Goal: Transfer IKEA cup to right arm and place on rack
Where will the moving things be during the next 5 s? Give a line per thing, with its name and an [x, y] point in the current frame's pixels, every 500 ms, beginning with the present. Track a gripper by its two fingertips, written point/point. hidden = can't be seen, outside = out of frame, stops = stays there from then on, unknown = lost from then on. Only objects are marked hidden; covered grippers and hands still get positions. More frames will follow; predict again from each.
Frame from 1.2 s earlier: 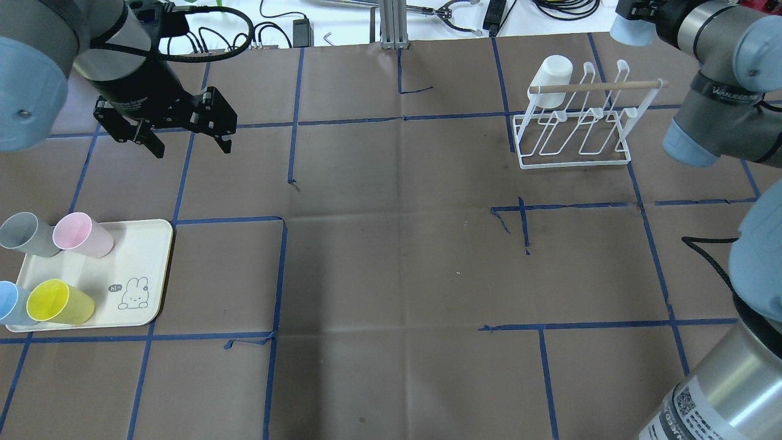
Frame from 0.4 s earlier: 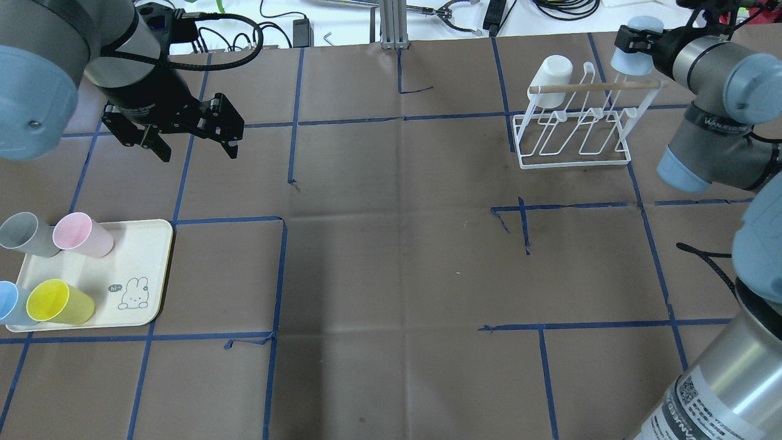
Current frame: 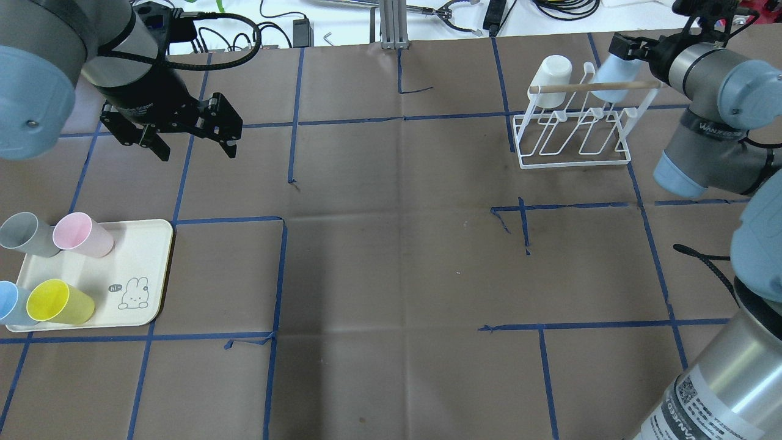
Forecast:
robot's right gripper: [618, 37]/[657, 40] [617, 29]/[661, 32] [625, 10]/[670, 17] [634, 26]/[686, 38] [611, 75]/[672, 85] [559, 115]/[627, 117] [542, 115]/[609, 116] [525, 135]/[591, 133] [524, 146]/[590, 144] stops

